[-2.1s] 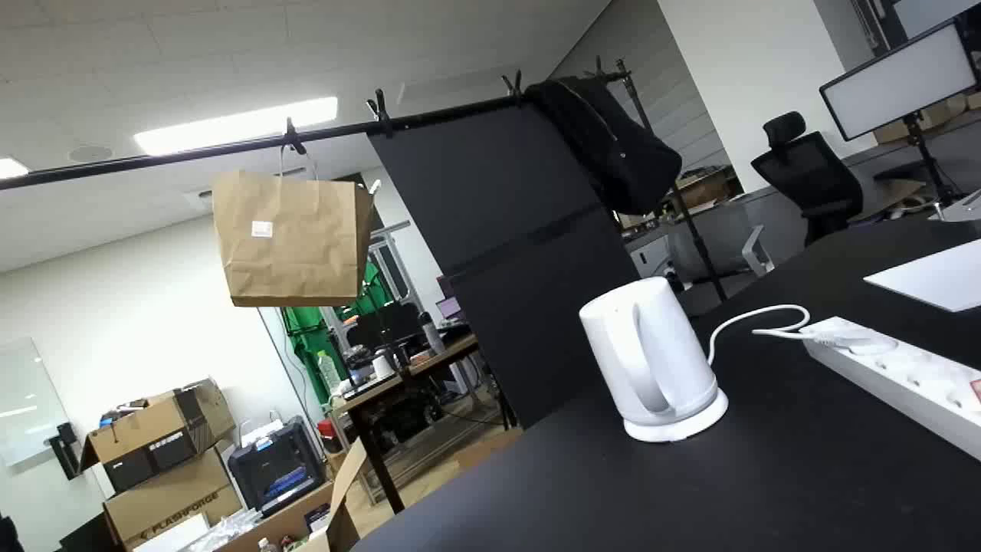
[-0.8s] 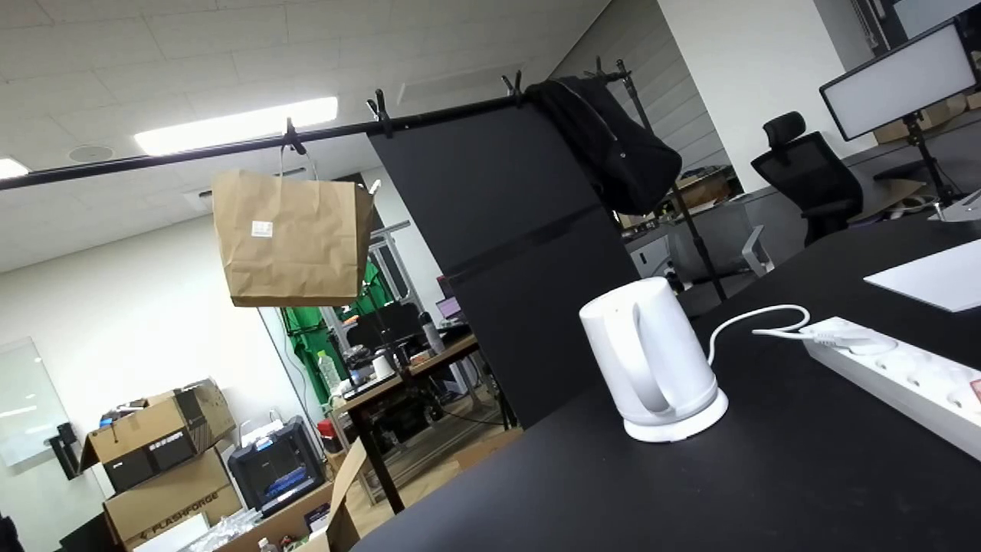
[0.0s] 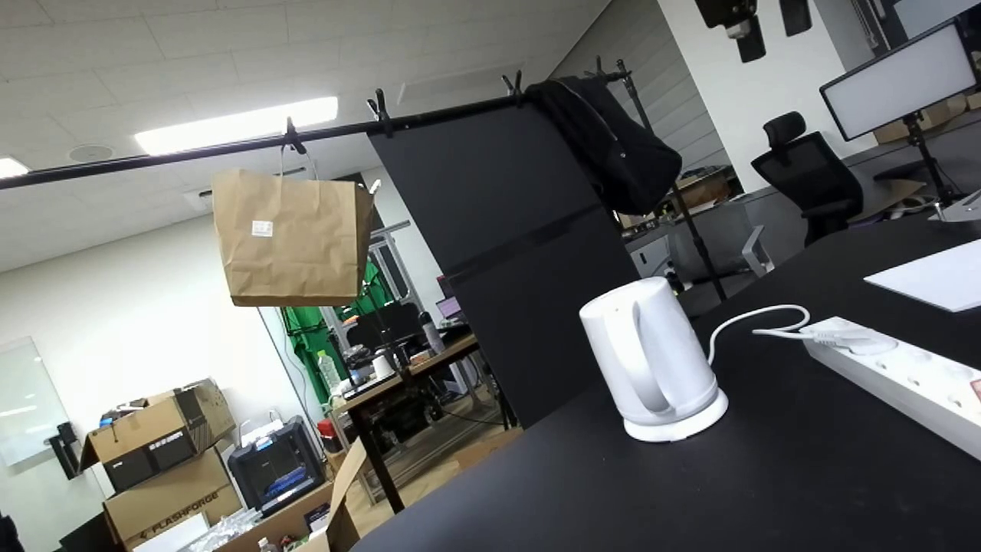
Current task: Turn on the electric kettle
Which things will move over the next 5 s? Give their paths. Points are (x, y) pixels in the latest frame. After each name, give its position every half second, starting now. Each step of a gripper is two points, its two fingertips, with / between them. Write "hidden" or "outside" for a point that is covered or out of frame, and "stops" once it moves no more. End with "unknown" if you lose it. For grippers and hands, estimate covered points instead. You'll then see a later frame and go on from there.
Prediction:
black robot gripper: (754, 58)/(799, 32) (700, 121)/(713, 115) (647, 184)/(655, 181) (633, 209)/(641, 206) (632, 212)/(640, 209) (637, 234)/(645, 231) (636, 270)/(644, 267) (624, 290)/(632, 286) (619, 304)/(627, 301) (619, 316)/(627, 313) (620, 320)/(628, 316)

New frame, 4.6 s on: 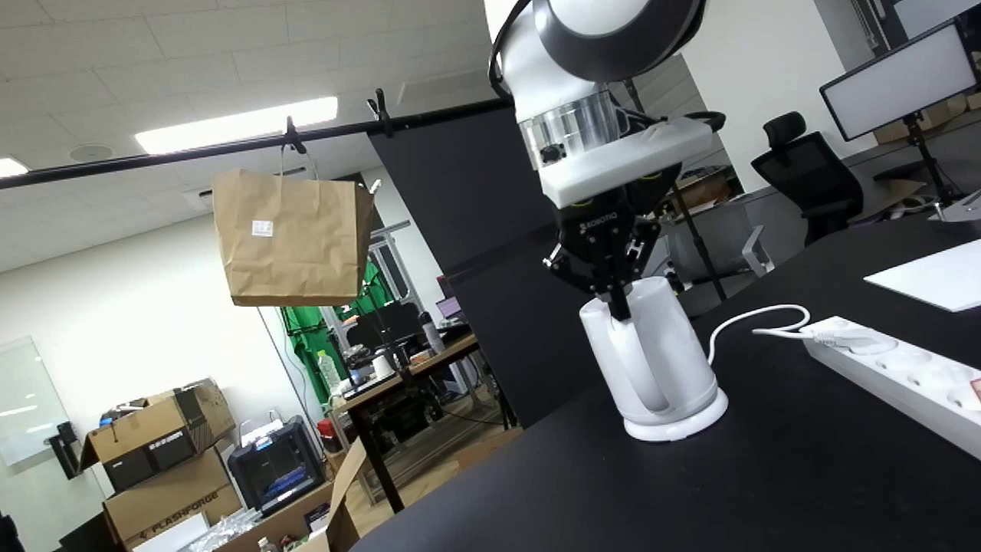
black robot gripper: (619, 319)/(627, 316) (621, 320)/(628, 317) (622, 320)/(630, 317) (624, 321)/(632, 318) (619, 324)/(627, 320) (615, 325)/(623, 322) (617, 325)/(625, 322) (624, 325)/(631, 320) (621, 322)/(628, 317) (583, 301)/(591, 298) (552, 278)/(560, 274)

